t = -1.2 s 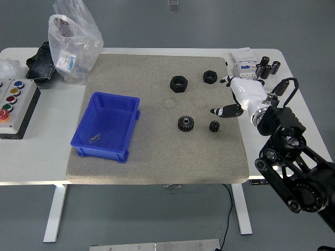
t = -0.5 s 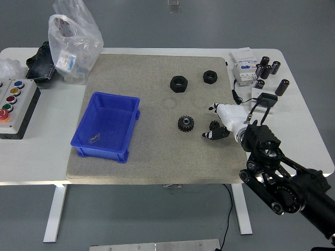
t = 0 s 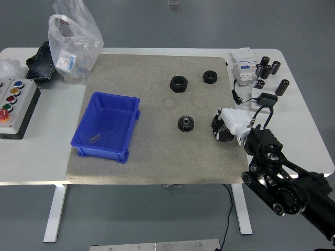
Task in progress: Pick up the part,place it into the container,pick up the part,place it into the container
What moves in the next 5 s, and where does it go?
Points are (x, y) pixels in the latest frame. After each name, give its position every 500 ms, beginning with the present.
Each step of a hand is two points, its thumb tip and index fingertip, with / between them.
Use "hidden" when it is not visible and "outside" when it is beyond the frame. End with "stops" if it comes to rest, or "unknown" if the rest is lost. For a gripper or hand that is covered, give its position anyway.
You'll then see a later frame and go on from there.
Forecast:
small black gear: (216, 124) (205, 115) (129, 106) (115, 128) (109, 142) (99, 140) stops
large black gear: (186, 123) (186, 123) hidden (186, 123) (186, 123) (186, 123) (186, 123) (186, 123) (185, 122) (148, 110) (117, 126)
white and black robot hand: (214, 130)/(217, 117) (203, 121)/(204, 108) (129, 113)/(125, 99) (115, 133)/(109, 118) (113, 138)/(102, 114) (150, 117)/(146, 92) (172, 118)/(179, 90) (174, 131)/(184, 105) (178, 131)/(184, 111) (144, 119)/(146, 101) (115, 137)/(113, 116)

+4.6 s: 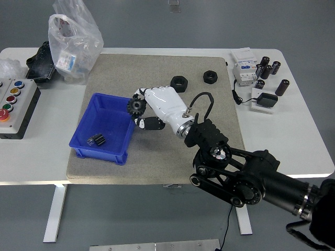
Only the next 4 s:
large black gear: (136, 107) (112, 130) (111, 142) (110, 149) stops
white and black robot hand: (132, 116)/(133, 97) (110, 142)/(108, 120) (109, 134)/(103, 107) (122, 105)/(120, 73) (177, 62)/(185, 34) (242, 70)/(247, 47) (268, 93)/(263, 67) (274, 87)/(269, 64) (278, 86)/(273, 62)

